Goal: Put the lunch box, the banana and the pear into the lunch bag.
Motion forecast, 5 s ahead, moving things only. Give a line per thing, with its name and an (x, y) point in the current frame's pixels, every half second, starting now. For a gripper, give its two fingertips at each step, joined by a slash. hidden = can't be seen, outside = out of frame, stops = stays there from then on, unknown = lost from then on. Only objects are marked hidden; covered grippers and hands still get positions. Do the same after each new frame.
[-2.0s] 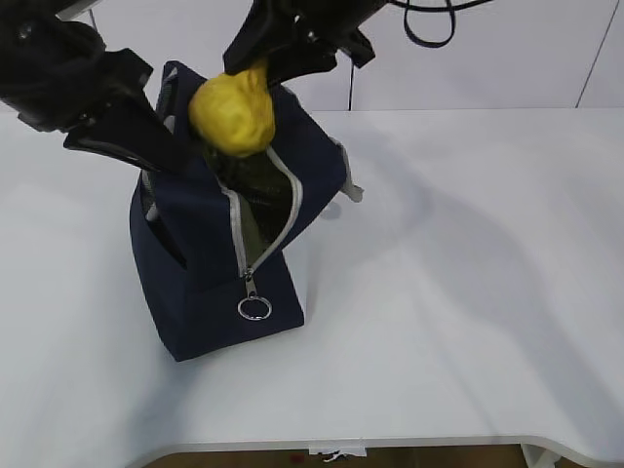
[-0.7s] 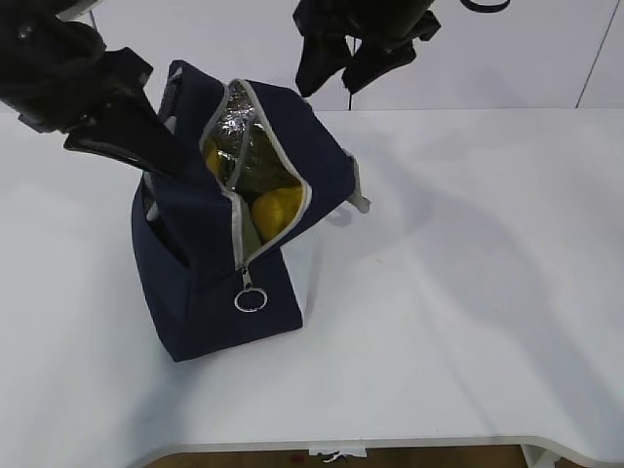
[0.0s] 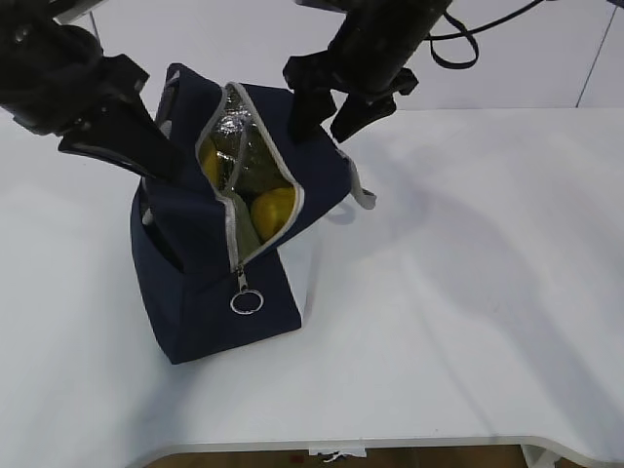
yellow pear: (274, 213) (274, 210) (304, 189) (356, 174) (363, 174) (368, 186) (371, 193) stops
navy and white lunch bag: (232, 214) (233, 212) (274, 195) (323, 186) (328, 189) (333, 194) stops
robot's left gripper: (172, 171)/(174, 171) (172, 166)/(173, 166) (222, 156)/(223, 155) (265, 147)/(266, 146) (287, 150)/(287, 149) (287, 151)/(292, 145) (270, 167)/(287, 146) (198, 149)/(224, 138) (149, 140)/(180, 139) (112, 143)/(143, 148) outside/(15, 224)
robot's right gripper: (304, 135)/(341, 133) (315, 143)/(321, 143) (368, 108)/(369, 108) (403, 99)/(404, 99) (393, 105)/(395, 105) (356, 108)/(397, 109) (369, 41)/(414, 43) outside (488, 22)/(529, 19) (540, 62)/(572, 50) (554, 102)/(585, 86)

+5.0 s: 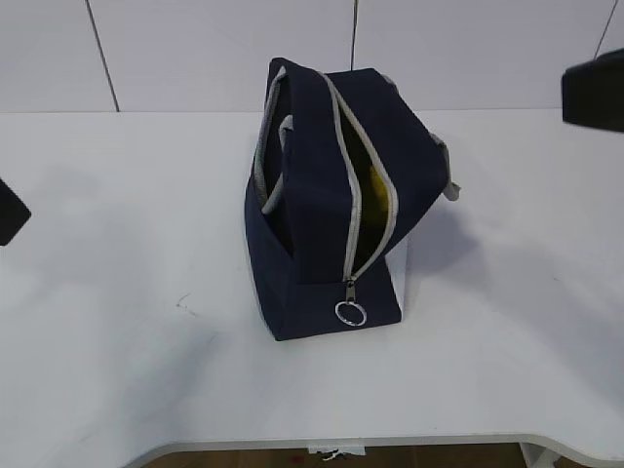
robot's left gripper: outside/(15, 224) outside outside outside outside outside outside outside outside stops
robot's right gripper: (554, 102)/(585, 86) (509, 273)/(534, 252) (470, 392)/(502, 367) (377, 294)/(407, 274) (360, 343)/(386, 315) (349, 367)/(375, 344) (355, 341)/(382, 325) (354, 343)/(385, 325) (345, 333)/(375, 316) (335, 333)/(364, 316) (329, 327)/(358, 309)

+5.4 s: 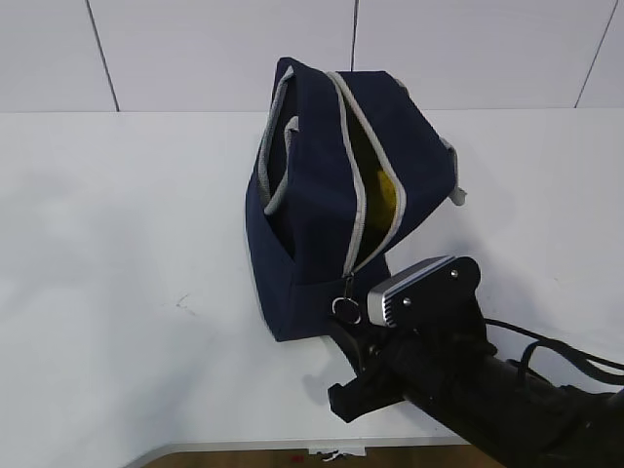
navy and white lunch bag: (340, 198) (340, 198) (340, 198) (340, 198) (341, 198) (342, 198) (342, 198) (330, 193) (321, 193) (312, 194) (303, 194)
robot's left gripper: outside outside outside outside outside outside outside outside outside (71, 223)/(92, 237) (128, 207)/(149, 218)
robot's right gripper: (333, 324)/(354, 311) (334, 323)/(353, 311) (334, 321)/(353, 309) (337, 319)/(350, 311) (341, 317)/(346, 314) (346, 317)/(346, 317) (350, 290)/(350, 290) (338, 235)/(338, 235) (297, 179)/(297, 179) (292, 149)/(292, 149) (289, 145)/(289, 144)

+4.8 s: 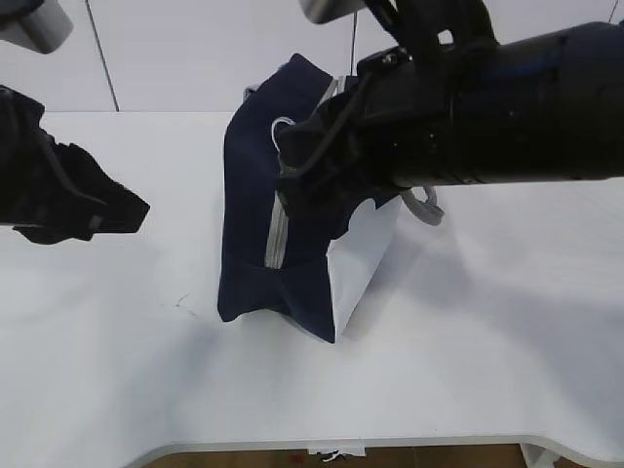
navy and white lunch bag: (306, 194) (298, 194) (296, 202) (298, 194) (298, 192) (299, 193) (298, 196) (293, 210) (286, 231) (278, 248) (276, 260)
robot's left gripper: (119, 202)/(141, 213) (157, 212)/(179, 222) (186, 211)/(210, 220) (201, 227)/(225, 232) (198, 198)/(231, 206) (214, 188)/(248, 193) (237, 193)/(239, 193) (211, 225)/(211, 225) (186, 247)/(186, 247) (155, 254)/(155, 255) (148, 266)/(148, 266)
robot's right gripper: (291, 144)/(291, 144) (277, 116)/(277, 116) (290, 115)/(290, 115) (294, 85)/(294, 85) (294, 75)/(294, 75) (293, 80)/(293, 80) (292, 86)/(292, 86) (292, 90)/(292, 90) (344, 66)/(344, 66) (376, 76)/(376, 76) (389, 97)/(389, 97)

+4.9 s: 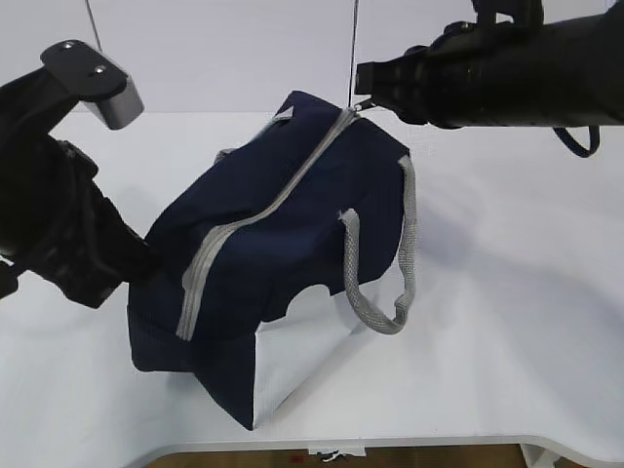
navy and white lunch bag: (276, 258) (275, 264) (276, 267) (291, 269) (291, 266) (295, 246) (296, 245) (290, 249) (277, 246) (263, 241) (253, 240)
robot's left gripper: (149, 265)/(149, 265) (143, 264)/(143, 264) (147, 265)/(147, 265) (145, 207)/(170, 233) (207, 119)/(238, 136) (267, 110)/(299, 119) (279, 139)/(307, 148) (288, 152)/(288, 152) (267, 142)/(267, 142) (249, 123)/(249, 123) (253, 109)/(253, 109)
robot's right gripper: (387, 94)/(387, 94) (415, 96)/(415, 96) (416, 115)/(416, 115) (399, 75)/(399, 75) (391, 70)/(391, 70) (377, 32)/(377, 32) (375, 38)/(375, 38) (374, 40)/(374, 40) (368, 64)/(368, 64) (381, 107)/(381, 107) (377, 153)/(377, 154)

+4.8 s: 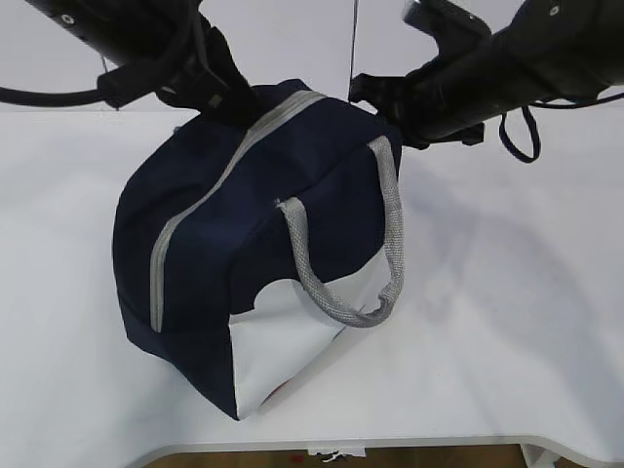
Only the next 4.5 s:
navy and white lunch bag: (255, 239) (253, 239) (256, 240) (260, 239) (266, 243) (268, 250) (269, 257) (272, 258) stops
robot's left gripper: (253, 111)/(253, 111) (254, 105)/(254, 105) (266, 108)/(266, 108) (272, 108)/(272, 108) (284, 116)/(284, 116) (279, 142)/(286, 144) (192, 112)/(217, 119) (70, 115)/(98, 123) outside outside
robot's right gripper: (378, 137)/(378, 137) (375, 157)/(375, 157) (372, 162)/(376, 163) (354, 124)/(383, 132) (397, 87)/(431, 81) (444, 103)/(479, 93) (462, 76)/(500, 67) (520, 44)/(565, 36) outside outside

